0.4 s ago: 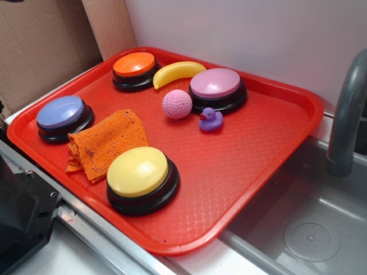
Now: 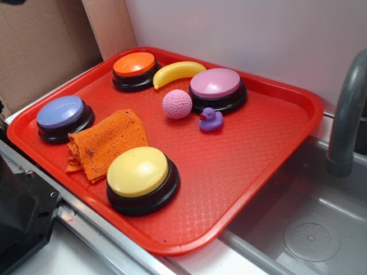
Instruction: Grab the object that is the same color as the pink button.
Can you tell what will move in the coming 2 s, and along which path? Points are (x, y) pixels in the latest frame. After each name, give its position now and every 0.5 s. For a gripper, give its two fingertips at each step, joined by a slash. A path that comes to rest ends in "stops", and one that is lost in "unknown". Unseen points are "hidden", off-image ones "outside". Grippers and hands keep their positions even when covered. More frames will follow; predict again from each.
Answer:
purple rubber duck: (211, 120) (211, 120) (211, 120) (215, 120) (219, 120)
black robot gripper: outside outside (130, 58)/(173, 81) (140, 75)/(178, 97) (149, 91)/(184, 113)

